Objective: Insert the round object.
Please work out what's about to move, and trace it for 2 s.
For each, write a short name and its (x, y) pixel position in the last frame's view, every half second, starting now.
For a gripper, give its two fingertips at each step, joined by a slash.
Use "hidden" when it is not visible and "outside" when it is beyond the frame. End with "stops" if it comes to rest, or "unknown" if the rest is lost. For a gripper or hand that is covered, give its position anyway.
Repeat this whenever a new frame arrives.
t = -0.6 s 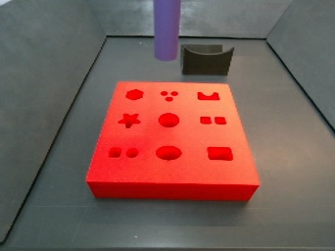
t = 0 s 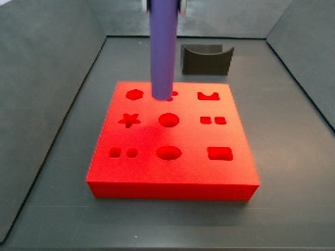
purple cylinder: (163, 39) (163, 66) (172, 74) (173, 78) (172, 90)
robot gripper: (146, 13)/(182, 14) (147, 47)/(180, 48) (157, 57)/(188, 58) (159, 60)/(188, 63) (158, 73)/(187, 76)

